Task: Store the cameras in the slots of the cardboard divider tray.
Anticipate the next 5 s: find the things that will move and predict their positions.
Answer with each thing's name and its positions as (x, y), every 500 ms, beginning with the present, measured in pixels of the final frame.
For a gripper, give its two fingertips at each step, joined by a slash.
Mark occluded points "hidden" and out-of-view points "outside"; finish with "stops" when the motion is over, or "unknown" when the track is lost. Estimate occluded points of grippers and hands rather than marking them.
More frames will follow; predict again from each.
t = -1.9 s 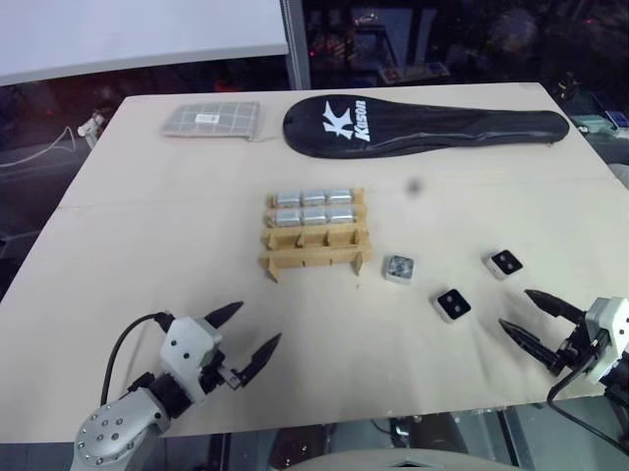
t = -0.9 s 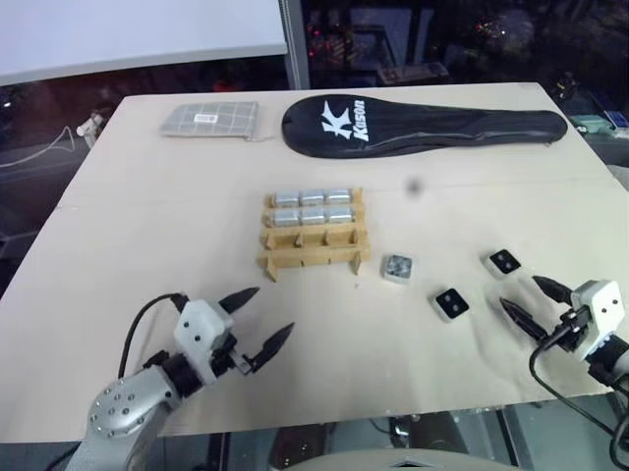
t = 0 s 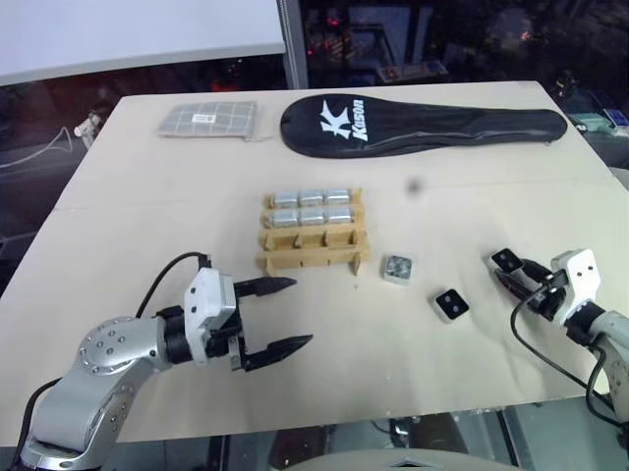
small silver camera with black face: (504, 262) (417, 227) (341, 254) (332, 257) (316, 252) (276, 222) (278, 217) (283, 225) stops
left gripper: (297, 282)/(313, 336) (299, 248)/(324, 288) (322, 242)/(342, 285) (328, 251)/(344, 266) (313, 246)/(329, 260) (273, 214)/(289, 227) (275, 209)/(290, 222) (280, 216)/(293, 232) (282, 216)/(292, 238) (284, 213)/(288, 244) (286, 209)/(286, 247)
right gripper: (515, 259)/(493, 271) (423, 212)/(409, 242) (341, 236)/(347, 273) (331, 241)/(341, 276) (376, 225)/(371, 284) (440, 262)/(436, 319) (461, 267)/(456, 323) (467, 265)/(460, 322) (468, 264)/(458, 320) (468, 263)/(458, 318) (467, 260)/(456, 315)

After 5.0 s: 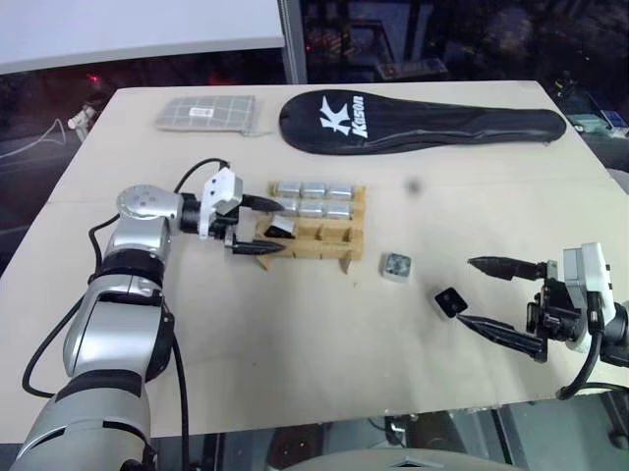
small silver camera with black face: (280, 229) (275, 230) (269, 231) (266, 230) (260, 229) (254, 229) (255, 229) (261, 227) (262, 227) (271, 230) (277, 232)
small silver camera with black face: (449, 304) (445, 303) (440, 302) hidden hidden hidden hidden (434, 296) (434, 296) (437, 298) (440, 299)
small silver camera with grey face: (396, 268) (392, 267) (388, 267) hidden hidden hidden (380, 262) (382, 262) (382, 262) (386, 262) (389, 263)
cardboard divider tray: (312, 226) (307, 227) (302, 227) (299, 226) (294, 226) (289, 225) (290, 224) (295, 223) (296, 223) (302, 225) (306, 226)
left gripper: (286, 209)/(286, 247) (253, 220)/(257, 258) (221, 230)/(229, 270) (190, 234)/(203, 276) (173, 244)/(194, 287) (157, 253)/(186, 297) (162, 232)/(194, 272) (192, 212)/(222, 235) (212, 209)/(238, 233) (235, 214)/(251, 240) (267, 202)/(279, 238)
right gripper: (467, 260)/(456, 315) (446, 247)/(435, 301) (426, 233)/(413, 287) (367, 213)/(353, 257) (315, 212)/(301, 247) (262, 211)/(250, 236) (271, 191)/(242, 233) (431, 233)/(419, 273) (502, 271)/(493, 318) (497, 261)/(485, 307) (491, 260)/(480, 305)

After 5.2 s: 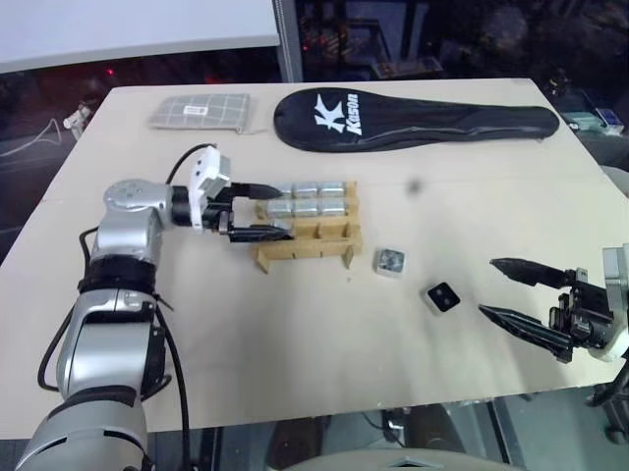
left gripper: (283, 193)/(294, 235) (284, 207)/(289, 241) (283, 213)/(290, 238) (280, 213)/(287, 231) (278, 210)/(287, 227) (279, 209)/(288, 227) (281, 206)/(289, 226) (281, 205)/(287, 237) (270, 200)/(275, 241) (252, 229)/(245, 280) (254, 251)/(252, 306)
right gripper: (489, 262)/(479, 306) (496, 274)/(484, 319) (500, 277)/(487, 322) (500, 278)/(487, 323) (500, 273)/(486, 319) (499, 269)/(486, 314) (499, 267)/(486, 312) (500, 266)/(486, 311) (493, 268)/(478, 313) (465, 284)/(444, 319) (452, 291)/(427, 316)

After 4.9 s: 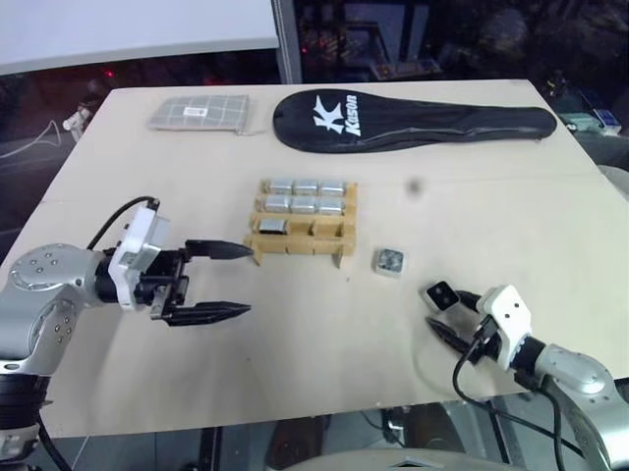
small silver camera with black face: (440, 297) (439, 293) (400, 233) (335, 252) (332, 251) (315, 234) (294, 209) (296, 214) (302, 221) (302, 224) (297, 227)
left gripper: (254, 252)/(252, 307) (255, 246)/(254, 303) (304, 210)/(313, 249) (323, 222)/(334, 252) (330, 233)/(336, 253) (311, 219)/(318, 234) (292, 195)/(298, 211) (293, 200)/(300, 216) (300, 208)/(307, 224) (301, 190)/(307, 215) (298, 160)/(302, 197)
right gripper: (452, 291)/(426, 318) (451, 290)/(430, 307) (407, 219)/(399, 250) (335, 234)/(342, 264) (332, 233)/(341, 263) (377, 241)/(377, 278) (436, 247)/(424, 293) (453, 269)/(440, 320) (457, 266)/(444, 319) (450, 261)/(435, 310) (439, 251)/(419, 295)

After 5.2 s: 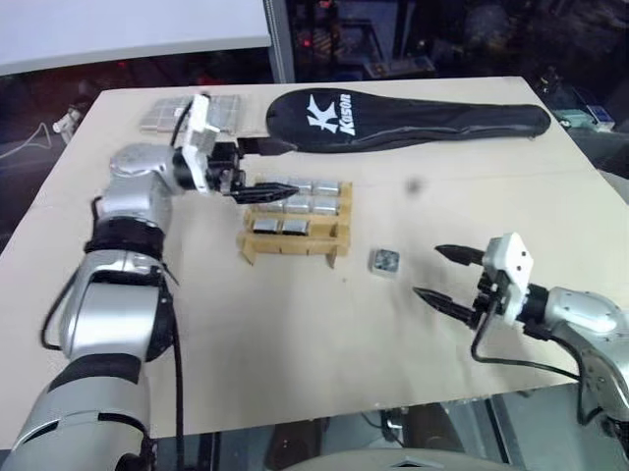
small silver camera with grey face: (384, 262) (381, 262) (380, 256) (351, 235) (336, 227) (336, 214) (333, 214) (329, 218) (326, 220) (324, 225) (324, 227)
left gripper: (297, 147)/(300, 189) (286, 216)/(272, 260) (291, 221)/(284, 263) (317, 208)/(320, 244) (329, 206)/(335, 229) (331, 196)/(337, 212) (330, 197)/(335, 213) (328, 202)/(331, 218) (325, 204)/(328, 221) (322, 208)/(325, 228) (323, 209)/(327, 231)
right gripper: (434, 247)/(413, 288) (395, 240)/(380, 279) (379, 240)/(370, 267) (342, 219)/(342, 250) (325, 210)/(330, 245) (372, 211)/(360, 255) (454, 253)/(432, 303) (493, 285)/(474, 336) (499, 285)/(482, 339) (500, 280)/(482, 333) (500, 278)/(482, 330)

